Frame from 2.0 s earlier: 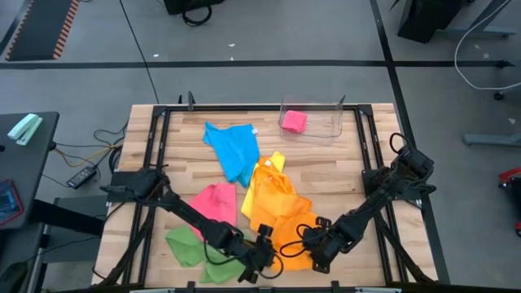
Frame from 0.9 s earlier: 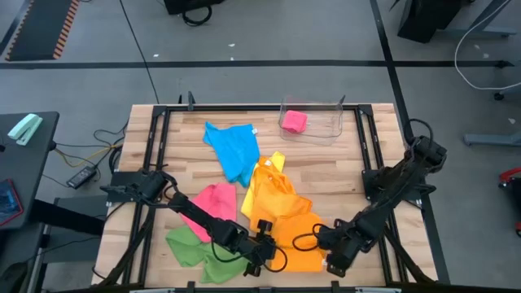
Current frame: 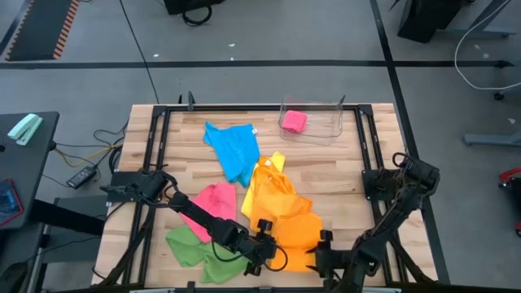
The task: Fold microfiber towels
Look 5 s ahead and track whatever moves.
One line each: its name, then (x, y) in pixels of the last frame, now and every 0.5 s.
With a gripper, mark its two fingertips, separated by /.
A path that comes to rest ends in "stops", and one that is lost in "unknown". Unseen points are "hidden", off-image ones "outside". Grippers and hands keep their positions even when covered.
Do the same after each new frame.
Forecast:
robot's left gripper: (276, 246)/(274, 252) (278, 241)/(277, 246) (274, 226)/(273, 230) (273, 221)/(273, 228) (274, 217)/(275, 229) (280, 215)/(282, 226) (283, 212)/(284, 221) (285, 217)/(285, 223) (283, 231)/(283, 232) (278, 243)/(277, 243) (274, 245)/(274, 246)
robot's right gripper: (306, 265)/(306, 252) (300, 254)/(301, 241) (308, 251)/(309, 239) (307, 250)/(308, 237) (306, 249)/(308, 237) (305, 247)/(307, 235) (305, 247)/(307, 235) (305, 247)/(307, 235) (302, 249)/(304, 237) (284, 243)/(284, 228) (283, 248)/(280, 231)

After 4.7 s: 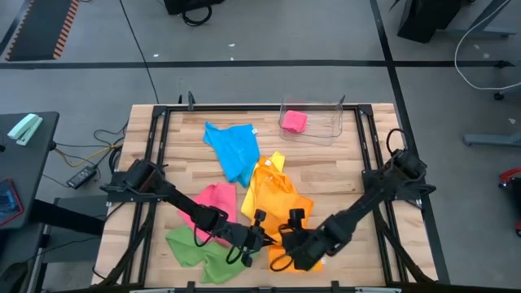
robot's left gripper: (276, 243)/(275, 245) (274, 244)/(274, 246) (274, 244)/(273, 245) (274, 244)/(273, 245) (274, 244)/(274, 244) (274, 244)/(274, 244) (274, 243)/(274, 245) (276, 248)/(275, 250) (273, 254)/(272, 255) (269, 257)/(269, 258) (269, 260)/(268, 260)
robot's right gripper: (283, 245)/(281, 228) (287, 254)/(285, 238) (295, 261)/(294, 244) (313, 253)/(311, 238) (316, 249)/(314, 236) (316, 246)/(315, 240) (315, 243)/(314, 240) (315, 247)/(315, 245) (316, 256)/(316, 254) (316, 264)/(316, 261) (318, 267)/(318, 265)

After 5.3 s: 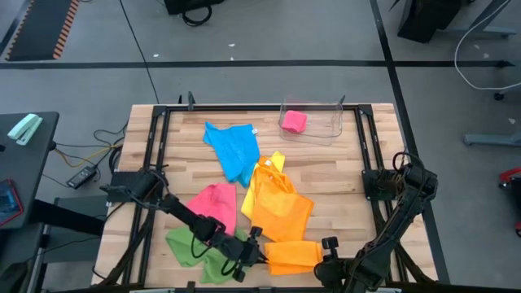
robot's left gripper: (268, 263)/(268, 264) (268, 264)/(268, 266) (270, 270)/(269, 273) (271, 268)/(267, 277) stops
robot's right gripper: (319, 268)/(319, 266) (320, 266)/(320, 264) (320, 268)/(320, 265) (327, 272)/(327, 268) (303, 265)/(302, 258) (293, 263)/(292, 258) (299, 260)/(299, 257) (302, 258)/(302, 255) (293, 255)/(292, 252) (290, 252)/(289, 249) (278, 263)/(277, 260)

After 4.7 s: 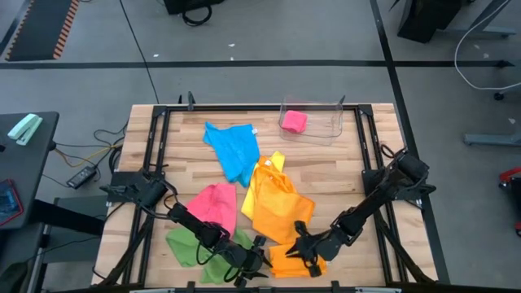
orange microfiber towel: (297, 260) (298, 260) (300, 260) (300, 260) (301, 259) (302, 258) (303, 258) (308, 252) (312, 244) (314, 237) (315, 232)
robot's left gripper: (272, 267)/(268, 277) (272, 267)/(268, 277) (272, 267)/(268, 277) (272, 267)/(268, 277) (272, 268)/(268, 278) (272, 268)/(268, 277) (272, 268)/(268, 277) (272, 268)/(268, 277) (277, 272)/(273, 281) (281, 262)/(277, 272) (282, 260)/(277, 270)
robot's right gripper: (286, 257)/(285, 255) (278, 263)/(277, 260) (283, 270)/(282, 267) (288, 275)/(287, 272) (305, 274)/(304, 271) (311, 276)/(310, 274) (321, 269)/(320, 266) (325, 263)/(325, 260) (335, 229)/(336, 226) (311, 259)/(310, 255) (307, 266)/(304, 254)

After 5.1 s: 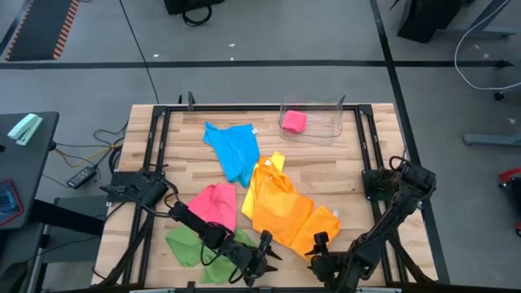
orange microfiber towel: (315, 232) (316, 233) (316, 238) (313, 247) (310, 248) (306, 250) (305, 254) (305, 257) (306, 256) (308, 257) (311, 257)
robot's left gripper: (281, 260)/(277, 270) (281, 261)/(277, 270) (288, 253)/(285, 263) (292, 254)/(284, 268) (294, 254)/(287, 268) (295, 253)/(290, 267) (293, 263)/(293, 264) (294, 266)/(293, 267) (299, 259)/(298, 261) stops
robot's right gripper: (309, 267)/(306, 254) (311, 261)/(309, 252) (312, 262)/(312, 261) (309, 270)/(309, 269) (304, 266)/(304, 266) (301, 268)/(301, 267) (304, 276)/(303, 268) (311, 266)/(311, 257) (306, 265)/(306, 258) (309, 266)/(309, 259) (321, 241)/(322, 236)

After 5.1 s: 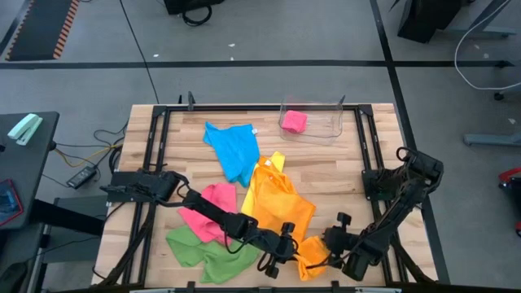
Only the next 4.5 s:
robot's left gripper: (301, 258)/(300, 260) (303, 256)/(302, 258) (312, 252)/(311, 254) (317, 245)/(316, 247) (319, 237)/(315, 249) (318, 240)/(313, 254) (313, 248)/(309, 259) stops
robot's right gripper: (323, 238)/(324, 234) (322, 241)/(323, 238) (322, 242)/(323, 238) (322, 243)/(323, 239) (322, 244)/(323, 241) (329, 249)/(329, 245) (329, 263)/(329, 259) (314, 273)/(313, 264) (320, 271)/(319, 260) (319, 266)/(318, 258)

